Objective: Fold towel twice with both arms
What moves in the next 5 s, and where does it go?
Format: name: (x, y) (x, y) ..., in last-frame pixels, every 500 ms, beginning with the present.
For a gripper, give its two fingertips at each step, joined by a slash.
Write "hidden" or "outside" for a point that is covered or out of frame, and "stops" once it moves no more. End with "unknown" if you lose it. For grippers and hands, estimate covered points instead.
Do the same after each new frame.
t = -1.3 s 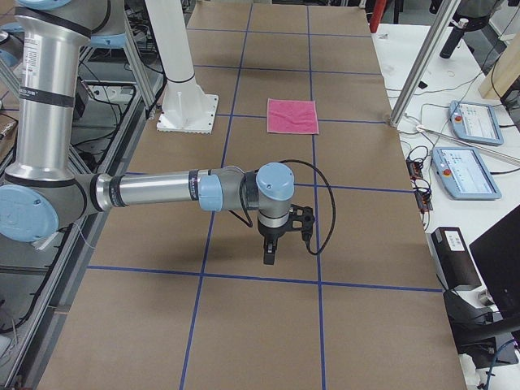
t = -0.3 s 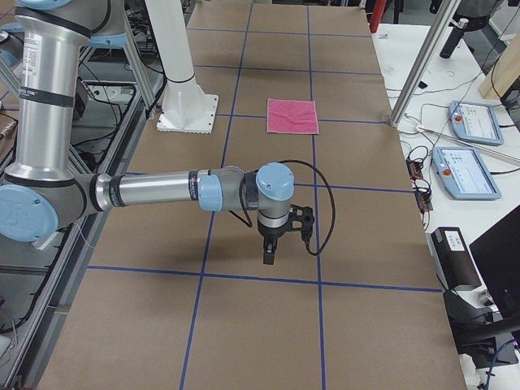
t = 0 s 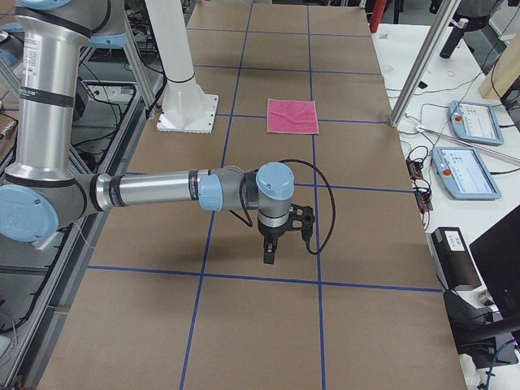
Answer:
robot's left gripper: outside outside outside outside outside outside (293, 3)/(295, 7) (294, 15)/(297, 20) (293, 27)/(297, 31) (289, 42)/(294, 47) (285, 54)/(290, 59)
robot's right gripper: (272, 232)/(269, 259) (274, 225)/(272, 252) (276, 207)/(274, 234) (281, 182)/(279, 206) (283, 158)/(281, 180) (281, 132)/(276, 151) (276, 112)/(271, 130) (274, 105)/(270, 121) (276, 100)/(272, 117) (279, 107)/(273, 123) (276, 116)/(269, 130)

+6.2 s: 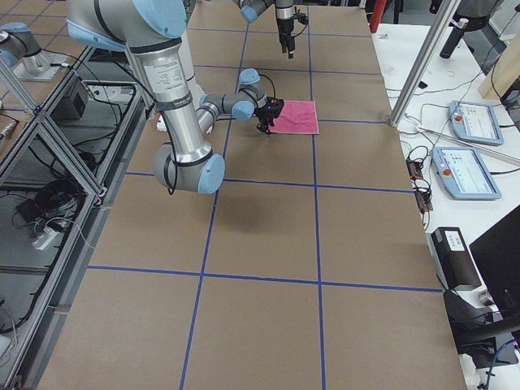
robot's left gripper: (284, 55)/(290, 60) (284, 55)/(290, 60) (283, 57)/(289, 62) (276, 71)/(282, 77) (269, 86)/(276, 91) (265, 95)/(273, 98) (264, 101)/(271, 103) (264, 104)/(269, 105) (264, 103)/(268, 105) stops
robot's right gripper: (273, 126)/(269, 134) (271, 129)/(271, 130) (271, 127)/(271, 127) (270, 125)/(270, 125) stops

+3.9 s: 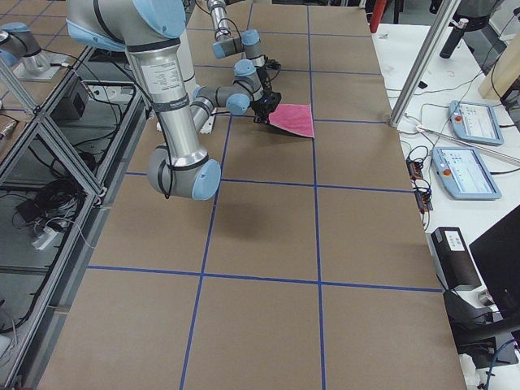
pink and grey towel: (290, 119) (291, 119) (292, 119) (293, 119) (296, 119) (298, 120) (300, 121) stops
robot's left gripper: (264, 104)/(268, 105) (265, 103)/(267, 104) (265, 103)/(265, 103) (272, 97)/(272, 97) (290, 93)/(290, 93) (301, 96)/(301, 96) (302, 98)/(302, 98) (305, 99)/(306, 99) (309, 93)/(319, 94) (309, 88)/(323, 89) (310, 87)/(323, 87)
robot's right gripper: (268, 124)/(268, 124) (268, 124)/(268, 124) (268, 123)/(268, 123) (274, 118)/(274, 119) (288, 121)/(287, 121) (301, 123)/(300, 124) (307, 124)/(306, 125) (317, 122)/(310, 129) (322, 117)/(310, 130) (313, 124)/(301, 136) (304, 128)/(292, 140)

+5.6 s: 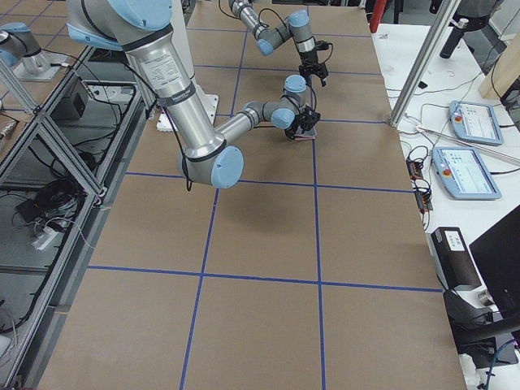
pink and grey towel: (302, 122) (302, 122) (302, 122) (302, 122) (302, 122) (302, 122) (302, 122) (303, 121) (295, 120) (284, 119) (274, 118)
robot's right gripper: (302, 128)/(293, 139) (301, 132)/(298, 136) (298, 132)/(295, 135) (296, 132)/(292, 136) (299, 130)/(287, 141) (299, 132)/(289, 140) (298, 136)/(296, 138) (298, 135)/(298, 136) (290, 131)/(290, 131) (269, 125)/(269, 125) (254, 115)/(253, 115)

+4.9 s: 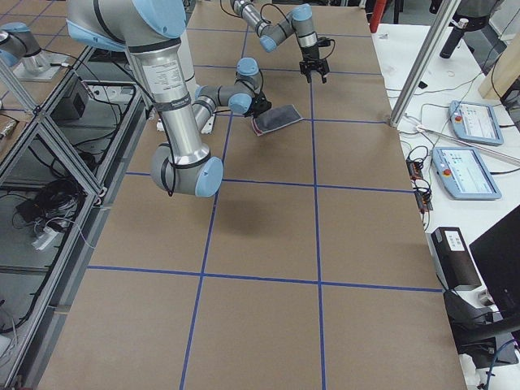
robot's left gripper: (310, 84)/(324, 84) (309, 84)/(323, 85) (309, 84)/(323, 85) (305, 86)/(318, 87) (284, 90)/(295, 92) (259, 98)/(268, 101) (246, 107)/(253, 109) (244, 109)/(250, 111) (245, 109)/(250, 111) (247, 111)/(248, 111) (253, 108)/(254, 108)
robot's right gripper: (255, 116)/(255, 116) (250, 109)/(250, 109) (252, 107)/(251, 108) (269, 103)/(257, 109) (285, 102)/(269, 111) (292, 104)/(275, 114) (291, 107)/(275, 116) (291, 108)/(274, 118) (289, 109)/(273, 119) stops

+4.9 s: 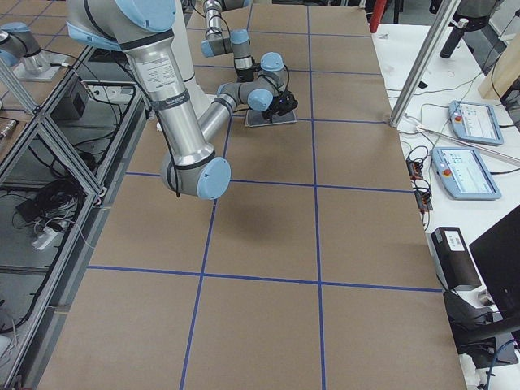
pink and grey towel: (271, 115) (278, 113) (285, 112) (291, 113) (297, 113) (300, 114) (302, 114) stops
robot's left gripper: (251, 109)/(251, 109) (267, 102)/(268, 102) (278, 99)/(278, 99) (292, 101)/(292, 101) (301, 104)/(301, 104) (310, 108)/(310, 108) (315, 112)/(316, 112) (316, 107)/(328, 107) (315, 90)/(330, 89) (305, 73)/(319, 72) (299, 67)/(313, 66)
robot's right gripper: (288, 112)/(271, 121) (289, 112)/(272, 122) (288, 114)/(272, 124) (288, 116)/(272, 126) (288, 117)/(272, 126) (288, 117)/(272, 127) (288, 118)/(272, 127) (288, 119)/(272, 128) (290, 114)/(275, 125) (297, 106)/(283, 118) (290, 106)/(282, 116)

